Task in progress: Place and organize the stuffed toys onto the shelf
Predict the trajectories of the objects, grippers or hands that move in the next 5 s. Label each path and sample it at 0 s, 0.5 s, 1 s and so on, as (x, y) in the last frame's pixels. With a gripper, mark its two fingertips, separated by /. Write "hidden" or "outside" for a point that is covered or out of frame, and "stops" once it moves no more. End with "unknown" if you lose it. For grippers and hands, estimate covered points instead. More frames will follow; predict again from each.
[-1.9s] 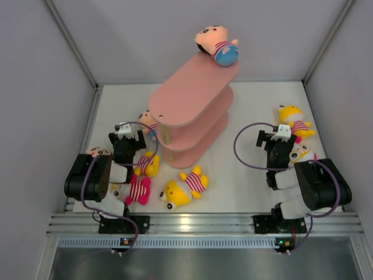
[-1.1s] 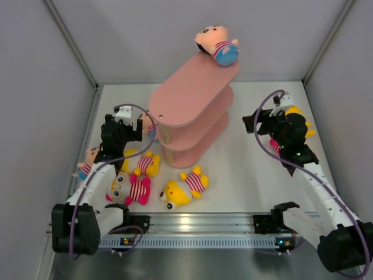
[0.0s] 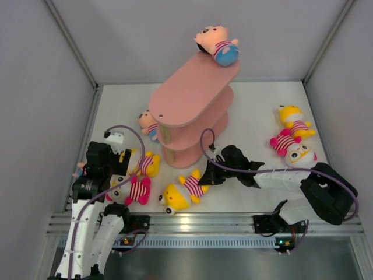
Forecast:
yellow striped plush frog: (183, 192) (199, 154) (215, 115) (215, 100) (210, 93) stops
yellow striped plush frog: (139, 163) (139, 163) (139, 163) (139, 163) (139, 163) (139, 163) (139, 163) (137, 163) (128, 151) (125, 153) (125, 153)
robot's left gripper: (99, 158)/(122, 162) (99, 158)/(122, 163) (98, 158)/(121, 163) (98, 158)/(121, 163) (98, 159)/(121, 163) (99, 159)/(122, 164) (106, 160)/(125, 167) (118, 158)/(135, 165) (118, 149)/(118, 150) (106, 150)/(106, 150) (115, 159)/(116, 159)
robot's right gripper: (199, 183)/(199, 183) (221, 151)/(222, 151) (233, 119)/(233, 119) (232, 105)/(232, 105) (225, 95)/(228, 101) (256, 95)/(268, 107) (261, 125)/(274, 135) (257, 130)/(270, 138) (234, 137)/(245, 136) (155, 176)/(167, 158) (141, 164)/(148, 158)

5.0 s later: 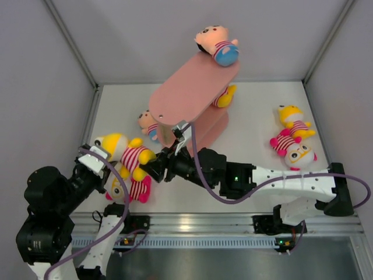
yellow striped plush frog: (125, 153) (159, 173) (199, 151) (185, 125) (184, 121) (186, 121) (186, 121) (186, 121) (186, 121) (186, 121) hidden
boy doll with blue shorts: (152, 125) (152, 125) (152, 125) (152, 125) (152, 125) (152, 125) (152, 125) (144, 120) (116, 110) (102, 107) (112, 111)
robot's left gripper: (115, 159)/(116, 159) (104, 154)/(127, 172) (104, 156)/(127, 172) (104, 157)/(126, 173) (104, 158)/(127, 173) (114, 136)/(133, 145) (131, 112)/(148, 118) (145, 121)/(145, 121) (101, 103)/(101, 103) (95, 113)/(95, 113) (103, 116)/(103, 116)
robot's right gripper: (141, 164)/(148, 158) (177, 177)/(177, 177) (215, 159)/(215, 159) (198, 133)/(198, 133) (196, 129)/(197, 129) (202, 127)/(211, 130) (215, 131)/(227, 131) (218, 131)/(232, 132) (227, 121)/(240, 117) (151, 121)/(164, 106) (118, 136)/(126, 127)

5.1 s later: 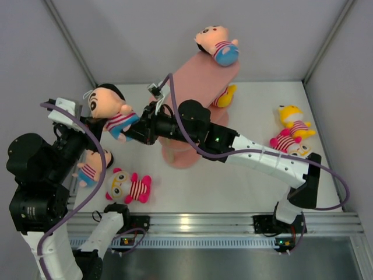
boy doll with blue shorts: (113, 111) (151, 92) (181, 87) (197, 76) (202, 72) (204, 70) (202, 71) (195, 77) (197, 76) stops
robot's left gripper: (104, 116)/(105, 116) (89, 113)/(118, 121) (90, 115)/(118, 122) (92, 115)/(119, 123) (93, 116)/(121, 124) (95, 118)/(122, 126) (96, 118)/(122, 126) (96, 118)/(123, 126) (97, 119)/(123, 127) (98, 120)/(124, 128) (102, 147)/(124, 153)
robot's right gripper: (121, 131)/(123, 130) (174, 97)/(175, 97) (191, 105)/(191, 104) (203, 92)/(210, 92) (210, 87)/(218, 87) (212, 84)/(219, 85) (212, 83)/(213, 83) (207, 92)/(208, 91) (211, 89)/(223, 86) (221, 90)/(233, 87) (217, 97)/(222, 96)

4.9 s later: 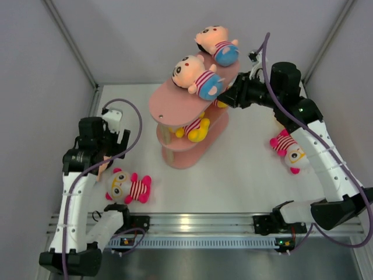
boy doll with blue shorts: (94, 166) (94, 166) (94, 166) hidden hidden (95, 166) (95, 166) (95, 166) (94, 166) (93, 159) (84, 113)
robot's left gripper: (100, 141)/(123, 147) (105, 173)/(124, 179) (115, 184)/(119, 186) (116, 176)/(116, 176) (110, 156)/(110, 156) (103, 125)/(103, 125) (111, 110)/(111, 110) (109, 132)/(109, 132) (86, 152)/(104, 155) (96, 152)/(96, 152) (82, 107)/(83, 107)
robot's right gripper: (217, 97)/(222, 96) (218, 97)/(226, 95) (219, 99)/(227, 96) (224, 99)/(231, 95) (230, 91)/(238, 86) (181, 87)/(189, 79) (151, 87)/(162, 78) (148, 92)/(159, 82) (154, 94)/(165, 83) (156, 94)/(167, 84) (130, 120)/(140, 105)

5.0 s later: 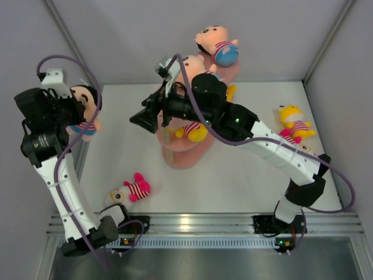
boy doll with blue shorts: (83, 112) (106, 96) (110, 99) (148, 103) (150, 113) (140, 118) (138, 120) (127, 112) (126, 112) (125, 111) (126, 107)
robot's left gripper: (82, 107)/(83, 106) (99, 94)/(100, 93) (105, 97)/(107, 96) (97, 98)/(121, 107) (114, 112)/(134, 134) (113, 105)/(133, 129) (121, 112)/(122, 114) (109, 103)/(109, 103) (108, 105)/(108, 105) (109, 107)/(109, 107) (104, 108)/(113, 110)
robot's right gripper: (129, 120)/(140, 105) (116, 128)/(129, 112) (119, 116)/(119, 115) (159, 122)/(159, 121) (162, 130)/(163, 130) (149, 136)/(149, 135) (145, 138)/(145, 137) (149, 132)/(160, 115) (145, 155)/(144, 129) (139, 139)/(132, 125) (135, 122)/(135, 122)

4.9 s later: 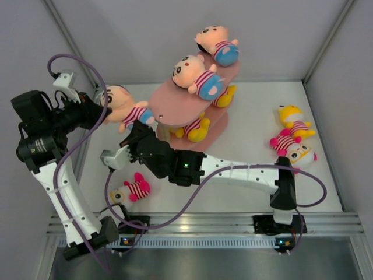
boy doll with blue shorts: (198, 77) (198, 77) (202, 73) (210, 66) (212, 66) (212, 66) (212, 66) (211, 66) (209, 66) (205, 66) (202, 65)
boy doll with blue shorts: (124, 108) (140, 100) (159, 92) (180, 84) stops
robot's left gripper: (108, 108)/(111, 109) (89, 111)/(113, 113) (84, 112)/(109, 115) (85, 114)/(110, 117) (87, 115)/(111, 119) (88, 116)/(113, 120) (90, 117)/(114, 121) (91, 120)/(115, 123) stops
robot's right gripper: (135, 122)/(135, 122) (142, 118)/(142, 118) (178, 103)/(178, 103) (192, 98)/(192, 97) (190, 104)/(190, 95) (187, 110)/(195, 79) (222, 59)/(245, 45) (215, 78)/(231, 71) (213, 78)/(229, 70) (208, 81)/(222, 72) (208, 79)/(224, 69)

